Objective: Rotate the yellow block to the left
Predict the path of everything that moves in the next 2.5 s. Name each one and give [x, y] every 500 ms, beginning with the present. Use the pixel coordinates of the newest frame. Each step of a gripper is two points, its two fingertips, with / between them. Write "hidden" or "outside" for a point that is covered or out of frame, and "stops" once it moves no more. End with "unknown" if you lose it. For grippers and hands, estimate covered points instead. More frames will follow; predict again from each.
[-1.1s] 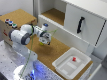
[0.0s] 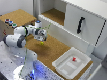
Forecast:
gripper: [43, 39]/[38, 38] [44, 41]/[39, 40] [45, 42]/[40, 41] [43, 42]/[41, 41] [43, 39]/[41, 40] [44, 39]/[42, 40]

